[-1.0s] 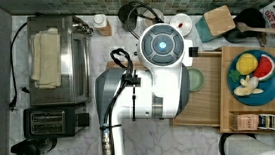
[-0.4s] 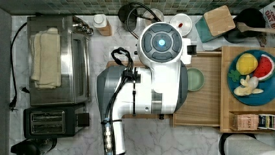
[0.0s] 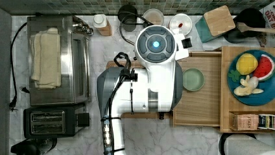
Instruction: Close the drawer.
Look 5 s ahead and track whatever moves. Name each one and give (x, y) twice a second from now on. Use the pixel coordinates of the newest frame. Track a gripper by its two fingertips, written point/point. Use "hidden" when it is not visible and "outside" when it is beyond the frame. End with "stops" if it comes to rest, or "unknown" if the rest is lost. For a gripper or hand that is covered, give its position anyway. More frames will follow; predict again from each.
wooden drawer with black handle: (196, 88) (196, 88) (196, 88) (196, 88) (196, 88) (196, 88) (198, 88) (207, 88) (222, 89) (237, 89) (240, 89)
small green bowl: (192, 80) (192, 80) (192, 80) (192, 80) (192, 80) (193, 80) (194, 80) (204, 80) hidden hidden hidden
gripper: (154, 60)/(150, 58) (142, 62)/(138, 60) (129, 67)/(125, 67) (131, 77)/(127, 77) (139, 80)/(136, 80) (149, 82)/(145, 82) (162, 80)/(158, 80) (172, 80)/(168, 80) (187, 81)/(184, 82) (205, 81)/(202, 82) (207, 81)/(204, 82)

